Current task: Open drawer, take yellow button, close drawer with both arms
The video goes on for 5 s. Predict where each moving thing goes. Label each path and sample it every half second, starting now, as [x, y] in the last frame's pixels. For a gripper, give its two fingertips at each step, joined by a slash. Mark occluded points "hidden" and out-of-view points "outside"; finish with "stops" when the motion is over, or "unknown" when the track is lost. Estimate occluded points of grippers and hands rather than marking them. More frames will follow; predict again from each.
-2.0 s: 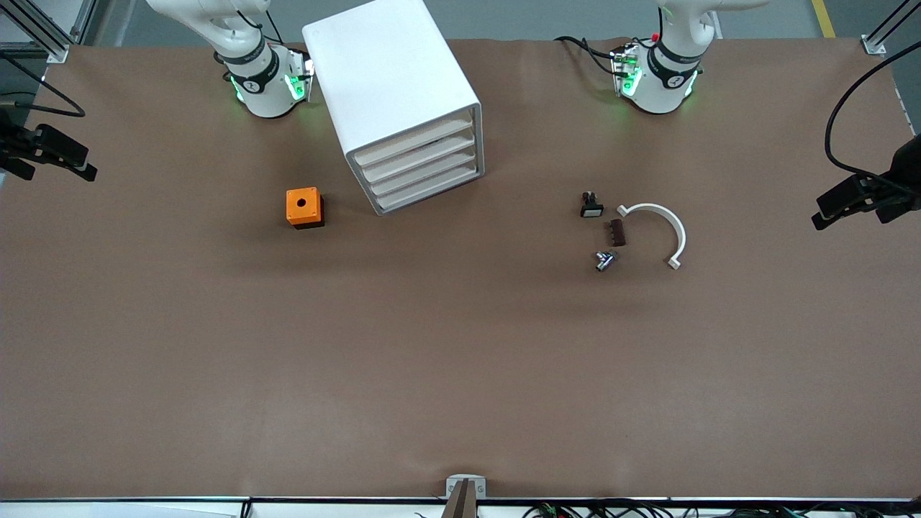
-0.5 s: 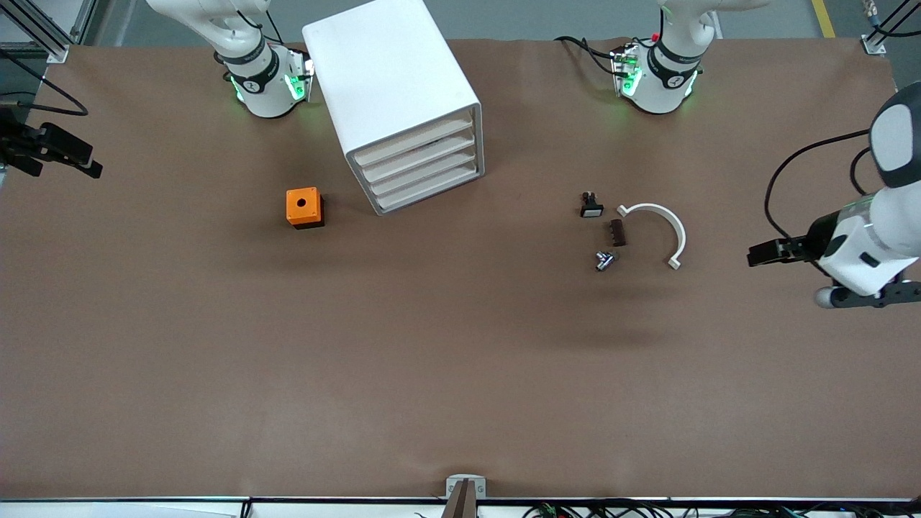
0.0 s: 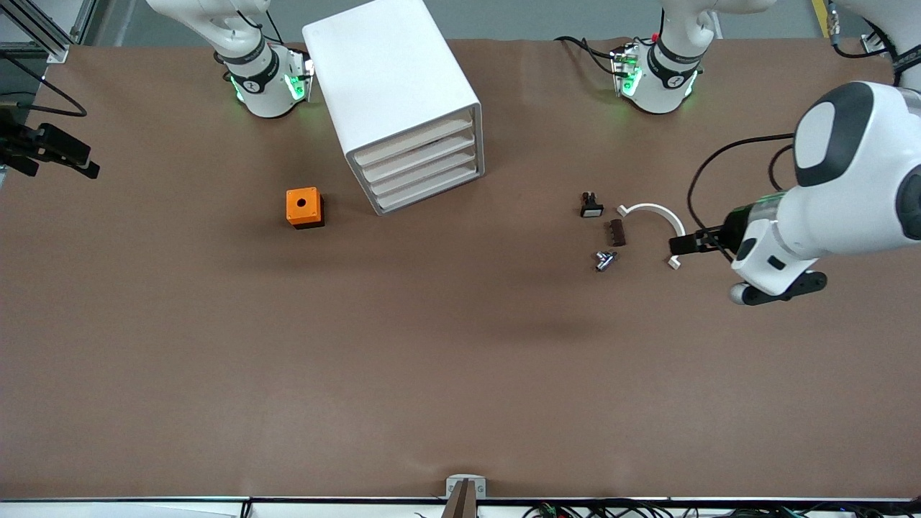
white cabinet drawer: [391, 83] [391, 83] [391, 83] [391, 83] [391, 83] [391, 83] [391, 83] [391, 83] [395, 91] [399, 101] [407, 122]
robot's left gripper: [674, 247]/[720, 238] [577, 244]/[612, 213] [503, 234]/[517, 191] [477, 216]/[478, 179] [460, 186]/[460, 168] [455, 156]/[454, 141] [449, 140]/[449, 125] [447, 125]/[446, 115] [446, 117]/[445, 113] [450, 124]/[449, 121] [472, 163]/[472, 159]
robot's right gripper: [38, 171]/[95, 173] [38, 171]/[95, 173] [38, 171]/[95, 173] [38, 171]/[95, 173] [38, 171]/[95, 173] [37, 171]/[94, 173] [30, 171]/[88, 173] [39, 182]/[95, 184] [45, 193]/[101, 195] [112, 230]/[161, 240] [272, 186]/[313, 212]

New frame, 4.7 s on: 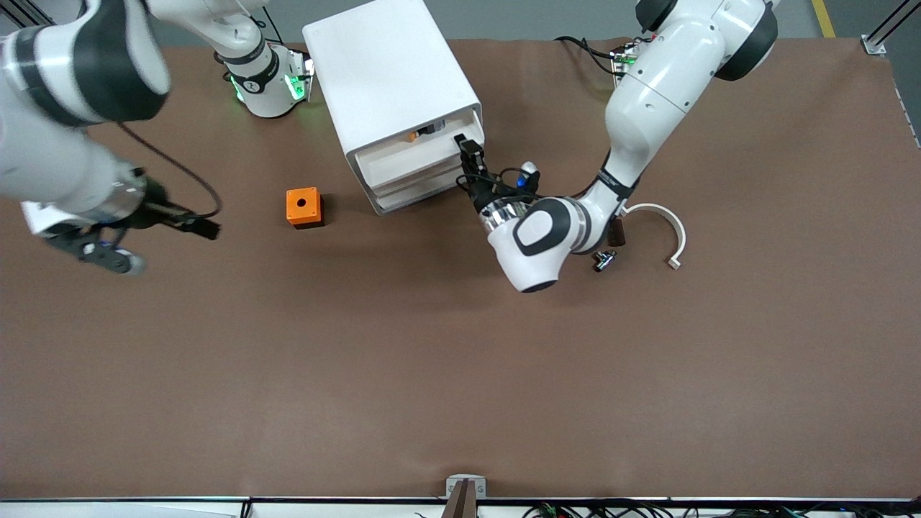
white cabinet drawer: [400, 105] [411, 131] [423, 158] [423, 158] [423, 158] [423, 158] [423, 158] [423, 158] [423, 158] [423, 158] [419, 148]
yellow button with black body: [420, 132] hidden hidden [439, 174] [442, 173] [364, 221] [284, 271] [204, 321] [210, 330] [226, 331] [228, 330]
robot's left gripper: [457, 137]/[457, 134] [478, 171]/[479, 168] [485, 183]/[486, 171] [480, 213]/[499, 177] [484, 220]/[517, 185] [527, 252]/[565, 227] [539, 281]/[580, 258] [518, 276]/[559, 254] [466, 250]/[506, 231] [443, 231]/[482, 213] [431, 218]/[471, 201]
robot's right gripper: [166, 214]/[213, 232] [319, 175]/[358, 203] [404, 158]/[435, 189] [434, 154]/[460, 185] [447, 161]/[460, 177] [406, 181]/[418, 192] [257, 269]/[272, 275] [201, 307]/[215, 310] [213, 317]/[227, 319] [217, 318]/[241, 321] [199, 312]/[237, 317]

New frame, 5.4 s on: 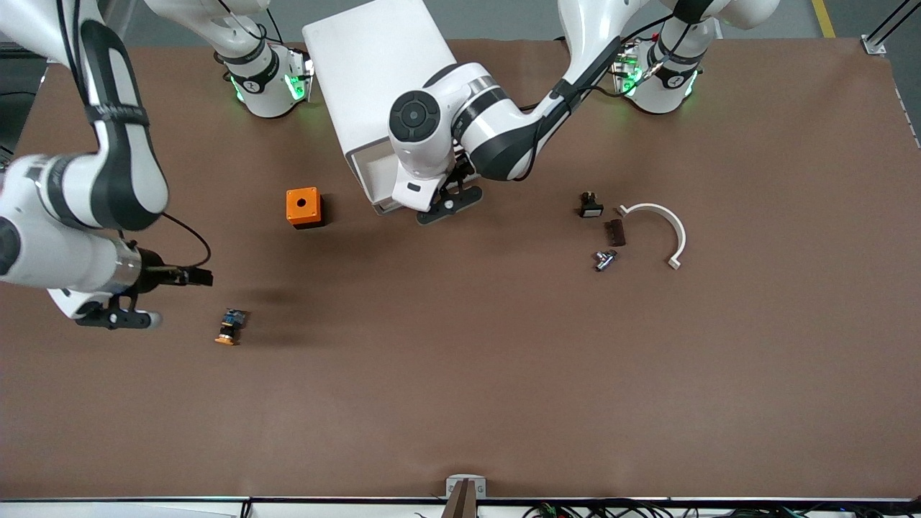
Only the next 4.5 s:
white cabinet drawer: [410, 128] [400, 105] [394, 89] stops
robot's left gripper: [419, 197]/[457, 180] [408, 180]/[445, 162] [404, 169]/[438, 149] [404, 165]/[438, 144] [430, 203]/[465, 178] [555, 177]/[603, 159] [697, 163]/[752, 155] [768, 153]/[825, 151] [770, 168]/[823, 165] [798, 166]/[854, 163]
robot's right gripper: [164, 277]/[207, 279] [99, 221]/[152, 222] [70, 218]/[124, 218] [45, 218]/[103, 219] [38, 181]/[97, 182] [30, 161]/[87, 163] [23, 163]/[82, 164] stops

